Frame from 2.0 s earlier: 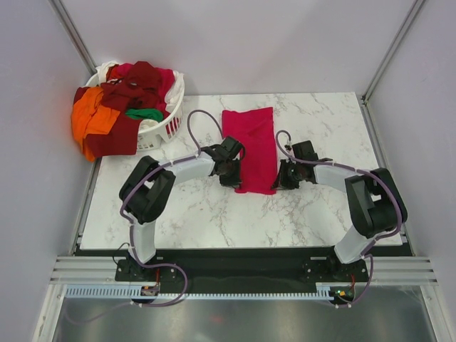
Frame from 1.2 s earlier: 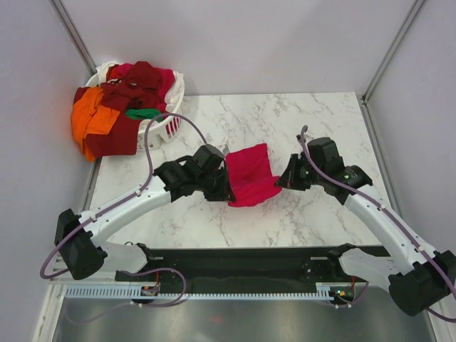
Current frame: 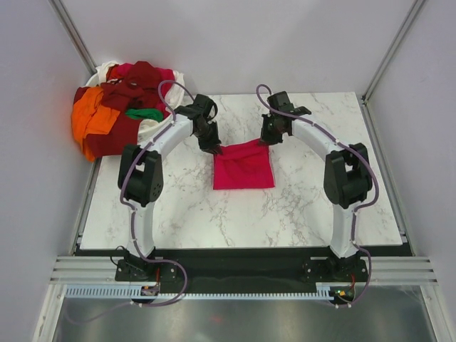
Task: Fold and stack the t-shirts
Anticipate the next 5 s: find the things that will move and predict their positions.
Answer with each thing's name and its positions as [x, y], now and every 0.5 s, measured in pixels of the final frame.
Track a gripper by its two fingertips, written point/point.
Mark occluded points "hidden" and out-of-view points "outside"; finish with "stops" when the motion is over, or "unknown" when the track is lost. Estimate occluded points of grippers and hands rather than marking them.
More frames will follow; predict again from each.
crimson t-shirt: [243, 166] [245, 161] [245, 161] [249, 169] [243, 175] [243, 175] [238, 172] [235, 170] [233, 168] [234, 167] [240, 162]
robot's left gripper: [220, 154]/[221, 154] [208, 143]/[228, 136] [218, 147]/[234, 145] [228, 183]/[241, 184] [221, 187]/[237, 188] [226, 162]/[240, 163] [216, 162]/[228, 161] [210, 159]/[225, 157] [200, 160]/[222, 159] [180, 187]/[203, 187] [177, 190]/[200, 189]
robot's right gripper: [261, 144]/[261, 144] [269, 137]/[289, 142] [267, 132]/[275, 134] [247, 150]/[249, 150] [245, 115]/[259, 119] [255, 131]/[263, 132] [251, 156]/[257, 157] [264, 158]/[272, 160] [242, 130]/[261, 130] [246, 144]/[249, 144] [254, 135]/[254, 135]

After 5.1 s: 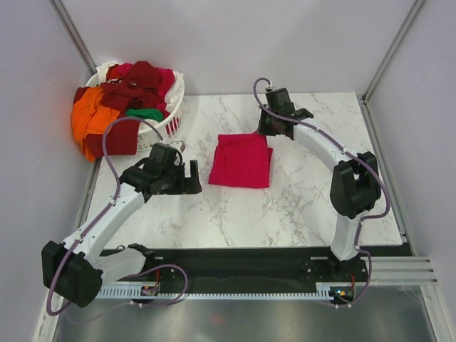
crimson t-shirt: [242, 161] [243, 164] [243, 164] [247, 161] [253, 157] [254, 157] [253, 156] [278, 139] [318, 118] [341, 113] [344, 112]
robot's left gripper: [177, 190]/[200, 189] [197, 161]/[216, 160] [230, 141]/[236, 140] [223, 139]/[229, 138] [215, 144]/[222, 143] [193, 146]/[208, 144] [168, 183]/[186, 182] [163, 185]/[181, 184] [160, 184]/[179, 183] [158, 184]/[177, 182] [156, 183]/[175, 182]
robot's right gripper: [259, 132]/[259, 132] [277, 153]/[298, 158] [263, 136]/[265, 136] [266, 146]/[271, 148] [262, 138]/[277, 144] [278, 141]/[294, 147] [271, 160]/[281, 166] [283, 146]/[283, 146] [347, 111]/[367, 118] [340, 99]/[361, 108] [357, 111]/[376, 123]

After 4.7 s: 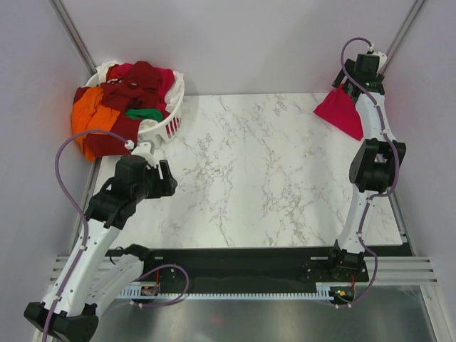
crimson t-shirt: [344, 112] [344, 112] [340, 109] [328, 106] [328, 107] [328, 108] [329, 110] [330, 111] [330, 111] [330, 111] [325, 109]
robot's right gripper: [341, 84]/[361, 94] [359, 125]/[377, 137] [345, 127]/[356, 135] [308, 113]/[320, 122] [314, 128]/[331, 139] [319, 88]/[319, 88] [307, 114]/[308, 115] [317, 63]/[333, 72] [341, 108]/[353, 115] [334, 116]/[344, 123] [320, 117]/[328, 126]

